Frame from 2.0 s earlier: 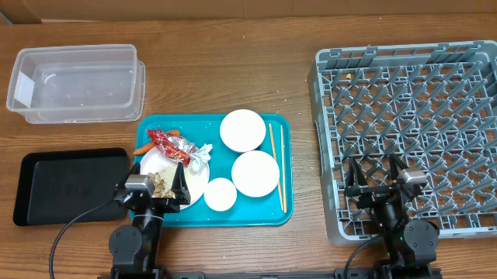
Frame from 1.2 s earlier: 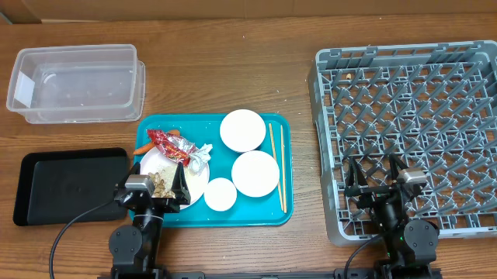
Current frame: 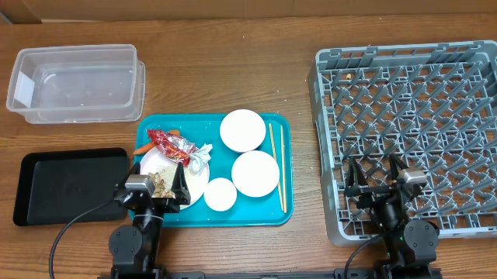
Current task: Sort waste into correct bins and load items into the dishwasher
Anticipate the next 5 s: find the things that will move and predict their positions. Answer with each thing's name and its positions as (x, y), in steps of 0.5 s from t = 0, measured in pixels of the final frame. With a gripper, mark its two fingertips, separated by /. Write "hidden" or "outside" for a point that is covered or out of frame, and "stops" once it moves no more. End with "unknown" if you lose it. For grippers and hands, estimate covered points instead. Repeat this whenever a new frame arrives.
crumpled white napkin: (200, 157) (200, 157) (200, 157) (200, 157) (200, 157) (200, 157) (201, 157) (157, 86) (119, 87) (118, 74) (118, 74)
robot's left gripper: (140, 164)/(180, 164) (140, 164)/(180, 164) (135, 170)/(176, 167) (131, 153)/(175, 149) (151, 145)/(190, 138) (185, 158)/(212, 151) (197, 161)/(198, 161) (150, 93)/(151, 93) (98, 80)/(115, 71) (146, 134)/(162, 127) (150, 147)/(165, 139)
robot's right gripper: (351, 160)/(390, 157) (351, 160)/(389, 157) (357, 161)/(396, 161) (357, 153)/(399, 159) (353, 153)/(394, 160) stops

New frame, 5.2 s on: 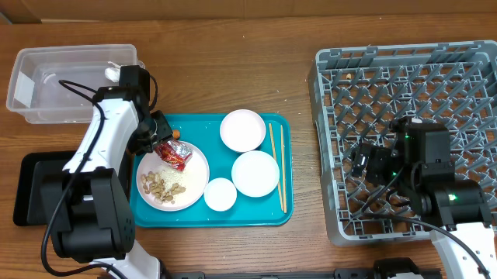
red foil wrapper: (170, 150) (172, 149) (169, 130) (149, 110) (121, 98) (109, 97) stops
white cup: (221, 194) (221, 194) (221, 194) (221, 194) (221, 194) (221, 194) (223, 194) (226, 194) (228, 194) (230, 172) (274, 141)
robot's left gripper: (150, 149)/(165, 141) (158, 148)/(158, 147) (155, 143)/(155, 143) (106, 86)/(106, 86) (80, 99)/(97, 86) (145, 137)/(164, 129) (193, 164)/(207, 164) (202, 176)/(221, 177) (212, 194)/(214, 194) (207, 178)/(208, 178) (264, 136)/(264, 136)
robot's right gripper: (352, 155)/(392, 162) (352, 155)/(392, 162) (352, 155)/(392, 162) (352, 156)/(392, 163) (352, 157)/(392, 164) (352, 155)/(392, 163) (353, 156)/(394, 163) (354, 156)/(394, 163) (353, 157)/(394, 164) (353, 156)/(394, 164) (311, 137)/(339, 127)

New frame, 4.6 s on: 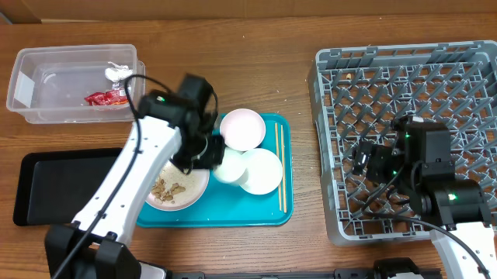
white cup: (230, 167) (285, 135) (294, 123) (298, 124) (302, 125) (302, 123) (346, 116) (447, 147) (448, 176) (449, 185) (447, 187)
robot's left gripper: (220, 163)/(220, 163) (267, 136)/(267, 136) (276, 125)/(276, 125) (280, 122)/(280, 122) (285, 126)/(285, 126) (281, 126)/(285, 124) (220, 142)/(230, 138) (165, 142)/(178, 138) stops
robot's right gripper: (352, 151)/(392, 158) (305, 139)/(328, 125) (297, 145)/(307, 125) (298, 147)/(304, 123) (299, 143)/(303, 124) (299, 139)/(305, 122) (326, 130)/(344, 128) (440, 148)/(462, 167) (445, 172)/(465, 194) (445, 176)/(466, 198) (437, 165)/(468, 199)

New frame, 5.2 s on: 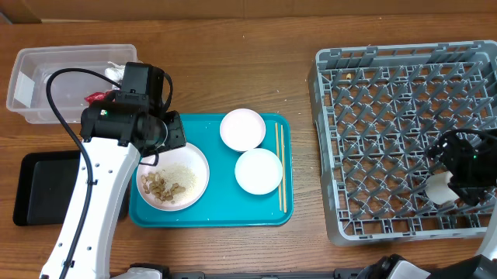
white bowl: (259, 171) (259, 171) (259, 171) (259, 171) (259, 171) (279, 163) (406, 98) (478, 65) (468, 82) (460, 96) hidden
robot's right gripper: (424, 154)/(453, 186) (360, 135)/(392, 146) (275, 152)/(300, 145) (277, 165)/(288, 163) (282, 165)/(285, 165) (288, 166)/(288, 166) (390, 84)/(390, 84) outside (491, 104)/(491, 105) (446, 116)/(459, 119) (422, 99)/(448, 108)

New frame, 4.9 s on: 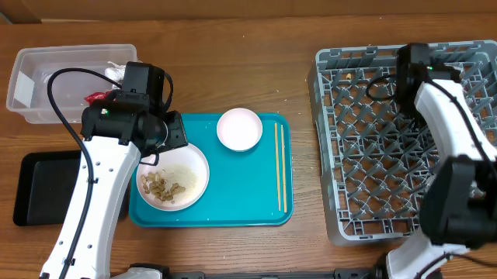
pale pink bowl: (239, 129) (239, 129) (239, 129) (243, 134) (357, 61) (445, 43) (454, 68) (439, 71) hidden hidden (395, 91)
robot's right gripper: (429, 111)/(453, 119) (314, 90)/(343, 90) (257, 123)/(278, 121) (266, 134)/(267, 134) (356, 66)/(356, 66) (474, 68)/(474, 68) (459, 83)/(459, 83) (447, 86)/(447, 87) (405, 108)/(417, 110) (385, 107)/(402, 111) (328, 117)/(346, 120)

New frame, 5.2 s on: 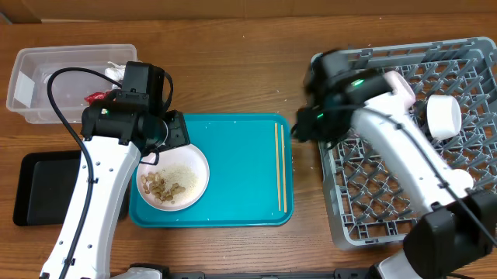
wooden chopstick: (278, 167) (278, 167) (278, 167) (278, 167) (277, 167) (283, 163) (318, 146) (341, 138) (346, 143) stops
robot's right gripper: (295, 138)/(314, 139) (266, 165)/(283, 163) (269, 172)/(285, 170) (267, 174)/(283, 173) (272, 178)/(282, 178) (277, 179)/(278, 179) (294, 155)/(294, 155) (348, 158)/(348, 158) (342, 162)/(352, 161) (350, 135)/(360, 136) (351, 123)/(360, 126)

